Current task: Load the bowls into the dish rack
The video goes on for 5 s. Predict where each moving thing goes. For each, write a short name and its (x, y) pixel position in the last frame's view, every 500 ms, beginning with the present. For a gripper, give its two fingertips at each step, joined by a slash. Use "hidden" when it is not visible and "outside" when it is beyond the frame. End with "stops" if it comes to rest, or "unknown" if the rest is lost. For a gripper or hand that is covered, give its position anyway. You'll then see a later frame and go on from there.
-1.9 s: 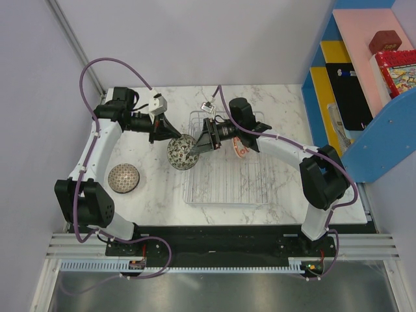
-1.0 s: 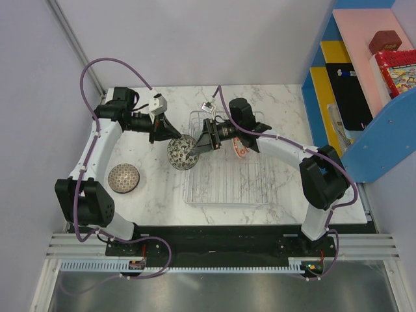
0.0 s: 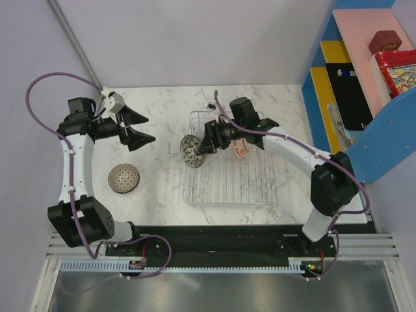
pink bowl with black floral interior: (193, 151) (221, 142) hidden hidden hidden hidden hidden hidden hidden (248, 174) (248, 174)
robot's left gripper: (149, 120)/(155, 138) (153, 140)/(159, 155) (154, 143)/(160, 159) (154, 150)/(161, 166) (153, 152)/(161, 168) (153, 152)/(160, 168) (153, 153)/(160, 169) (152, 153)/(160, 169) (144, 151)/(155, 166) (114, 162)/(133, 171) (100, 172)/(119, 178)
robot's right gripper: (197, 153)/(205, 149) (220, 147)/(229, 134) (245, 168)/(254, 152) (250, 178)/(256, 161) (249, 176)/(252, 159) (250, 175)/(252, 160) (250, 183)/(252, 162) (251, 187)/(254, 165) (244, 172)/(249, 150) (244, 168)/(251, 146) (245, 166)/(253, 144)

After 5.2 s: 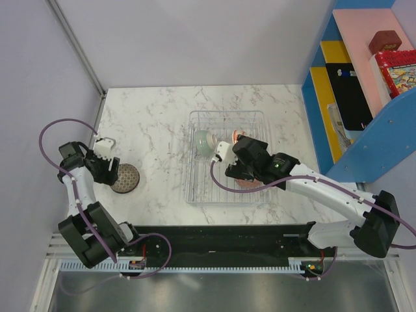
brown lattice patterned bowl: (124, 178) (124, 178) (124, 178) (124, 173) (127, 161) (155, 150) (182, 147) (196, 146) (198, 146) stops
robot's left gripper: (101, 172)/(117, 177) (106, 173)/(115, 176) (111, 174)/(114, 175) (112, 170)/(112, 170) (113, 154)/(113, 154) (149, 139)/(149, 139) (184, 136)/(184, 136) (193, 133)/(193, 133) (194, 132)/(194, 132) stops
robot's right gripper: (245, 168)/(253, 145) (244, 169)/(251, 147) (242, 169)/(250, 146) (241, 168)/(250, 145) (237, 163)/(247, 141) (219, 141)/(231, 120) (207, 140)/(214, 135) (207, 143)/(212, 141) (206, 145)/(211, 144) stops

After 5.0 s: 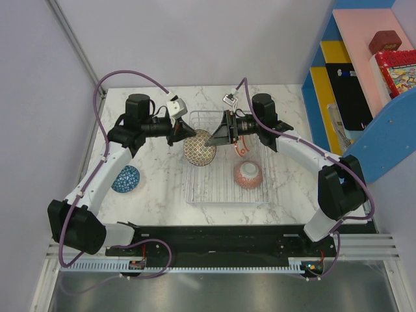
brown lattice patterned bowl: (200, 148) (202, 149) (210, 153) (223, 153) hidden hidden (206, 168) (206, 168) hidden hidden hidden
robot's left gripper: (197, 133)/(197, 133) (196, 129)/(198, 136) (163, 123)/(175, 139) (144, 143)/(159, 154) (136, 145)/(151, 154) stops
robot's right gripper: (206, 144)/(209, 145) (206, 145)/(209, 145) (211, 150)/(219, 147) (218, 162)/(227, 148) (216, 178)/(219, 159) (209, 179)/(209, 162) (205, 176)/(205, 159) (207, 183)/(206, 162) (206, 190)/(203, 168) (206, 184)/(205, 163) (206, 186)/(205, 164)

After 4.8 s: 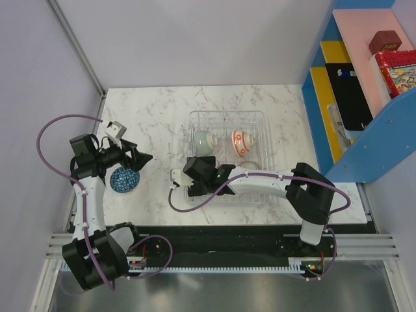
robot's left gripper: (137, 145)/(152, 155) (137, 145)/(152, 155) (137, 145)/(152, 155) (137, 145)/(151, 155) (137, 145)/(151, 155) (137, 145)/(151, 155) (137, 145)/(151, 155) (138, 145)/(152, 156) (131, 145)/(147, 154) (125, 153)/(143, 161) (122, 156)/(141, 164)
robot's right gripper: (206, 183)/(206, 161) (204, 180)/(205, 158) (206, 186)/(204, 164) (208, 183)/(205, 161) (217, 169)/(218, 146) (220, 168)/(220, 147) (222, 170)/(222, 149) (220, 167)/(221, 147) (239, 162)/(242, 141) (243, 167)/(246, 145) (241, 170)/(246, 147)

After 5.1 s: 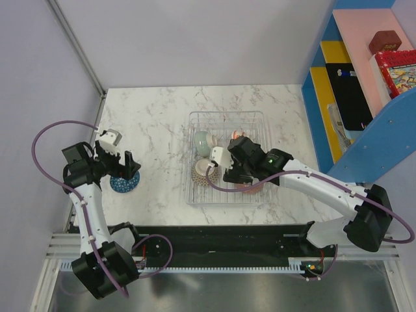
blue patterned bowl: (125, 179) (125, 179) (125, 179) (125, 179) (125, 179) (125, 179) (127, 178) (140, 169) (170, 142) (188, 151) (191, 147)
robot's left gripper: (121, 157)/(139, 165) (110, 164)/(130, 168) (101, 170)/(121, 173) (98, 176)/(117, 179) (102, 180)/(118, 182) (111, 172)/(121, 174) (121, 172)/(121, 172) (133, 163)/(133, 163) (171, 130)/(171, 130) (190, 138)/(190, 138) (190, 134)/(190, 134)
robot's right gripper: (242, 174)/(247, 150) (248, 182)/(252, 159) (249, 174)/(255, 153) (241, 168)/(248, 144) (240, 167)/(247, 143) (239, 169)/(245, 144) (239, 168)/(246, 143) (228, 165)/(236, 141) (202, 147)/(214, 134) (204, 147)/(210, 143) (203, 147)/(207, 146)

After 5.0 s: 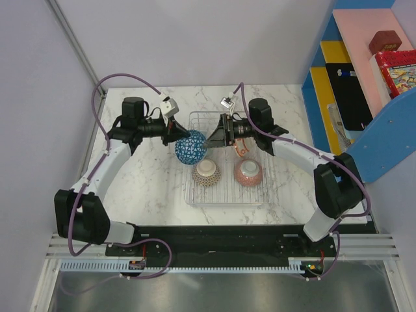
blue patterned bowl: (191, 147) (193, 146) (194, 146) (195, 146) (199, 148) (218, 142) hidden hidden hidden hidden hidden
robot's left gripper: (190, 134)/(190, 134) (192, 133)/(192, 133) (193, 132)/(193, 132) (193, 132)/(193, 132) (179, 120)/(188, 136) (141, 136)/(153, 144) (141, 147)/(154, 153) (143, 149)/(154, 155) stops
robot's right gripper: (203, 147)/(207, 146) (202, 145)/(204, 147) (202, 146)/(203, 149) (203, 146)/(203, 149) (205, 148)/(211, 148) (228, 153)/(236, 138) (236, 179)/(239, 162) (233, 187)/(233, 169) (233, 188)/(232, 170) (232, 189)/(230, 171) (232, 196)/(229, 173)

